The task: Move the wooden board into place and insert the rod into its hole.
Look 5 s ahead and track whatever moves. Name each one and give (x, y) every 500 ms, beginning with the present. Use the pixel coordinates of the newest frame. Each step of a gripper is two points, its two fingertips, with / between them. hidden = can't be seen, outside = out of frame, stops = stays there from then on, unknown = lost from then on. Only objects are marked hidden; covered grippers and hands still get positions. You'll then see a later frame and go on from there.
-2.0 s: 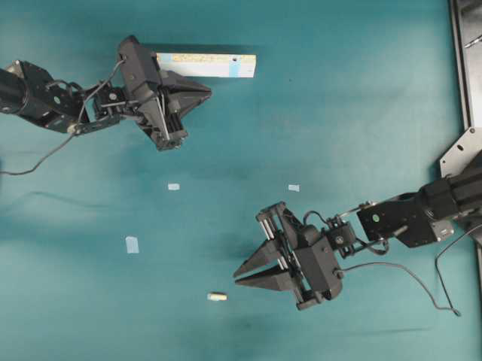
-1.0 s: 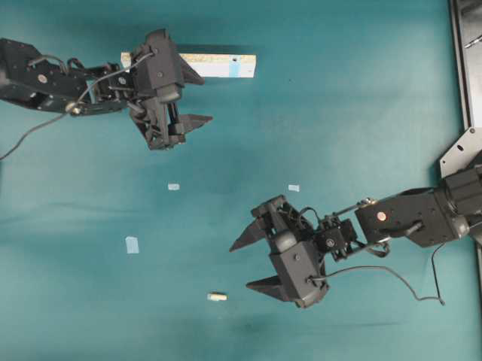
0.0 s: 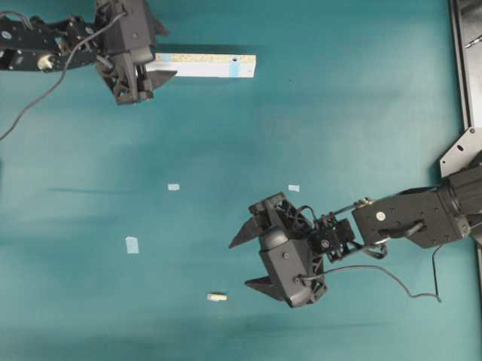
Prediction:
white wooden board with holes: (188, 65) (189, 67) (189, 69) (189, 67) (190, 66) (226, 97) (268, 142) (297, 158) (310, 172) (320, 181) (318, 183)
robot's left gripper: (167, 26)/(179, 76) (167, 41)/(177, 88) (174, 41)/(184, 87) (179, 59)/(182, 73) (179, 58)/(182, 72) (208, 85)/(211, 100) (251, 144)/(254, 158) (279, 153)/(282, 168) (296, 170)/(298, 184) (305, 176)/(307, 191) (306, 175)/(308, 192)
robot's right gripper: (248, 291)/(231, 243) (244, 290)/(227, 237) (251, 288)/(233, 229) (252, 287)/(234, 227) (252, 282)/(234, 222) (255, 270)/(239, 208) (255, 269)/(239, 207) (255, 269)/(239, 207) (252, 270)/(236, 209) stops

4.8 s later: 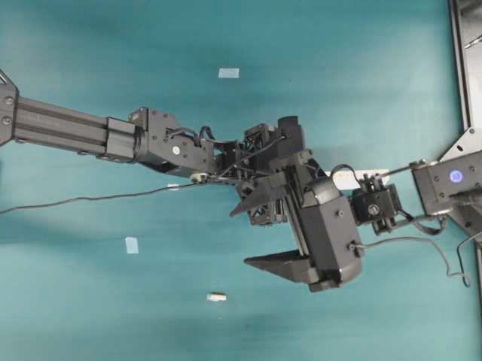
robot's left gripper: (306, 176)/(308, 191) (305, 171)/(308, 196) (297, 169)/(300, 195) (266, 168)/(269, 194) (265, 169)/(267, 196) (265, 174)/(266, 200) (262, 174)/(264, 200) (265, 174)/(266, 200) (268, 174)/(269, 200) stops
robot's right gripper: (251, 270)/(235, 210) (249, 271)/(233, 210) (249, 271)/(233, 210) (250, 271)/(233, 210) (251, 268)/(236, 208) (237, 290)/(222, 233) (216, 299)/(213, 243) (203, 325)/(205, 273) (208, 325)/(213, 276) (203, 320)/(211, 278) (199, 312)/(207, 273)

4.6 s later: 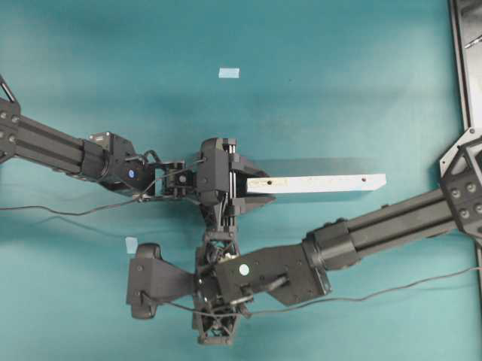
short wooden rod: hidden hidden hidden hidden hidden hidden hidden hidden (242, 234) (268, 192) (275, 168)
robot's right gripper: (201, 315)/(209, 275) (199, 313)/(207, 274) (198, 315)/(209, 278) (205, 312)/(212, 286) (205, 313)/(212, 288) (209, 300)/(211, 295) (206, 297)/(207, 292) (211, 274)/(212, 268) (234, 242)/(234, 236) (269, 199)/(269, 193) (278, 169)/(278, 163)

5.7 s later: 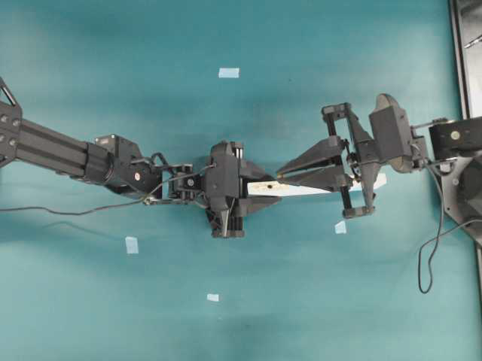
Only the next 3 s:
short wooden rod: (280, 176) (276, 173) (267, 181) (264, 185) (262, 187) (264, 186) (269, 186)
robot's right gripper: (283, 177)/(282, 172) (278, 173)/(278, 168) (267, 179)/(266, 174) (267, 182)/(267, 177) (267, 188)/(266, 183) (267, 188)/(266, 183) (278, 186)/(278, 181)

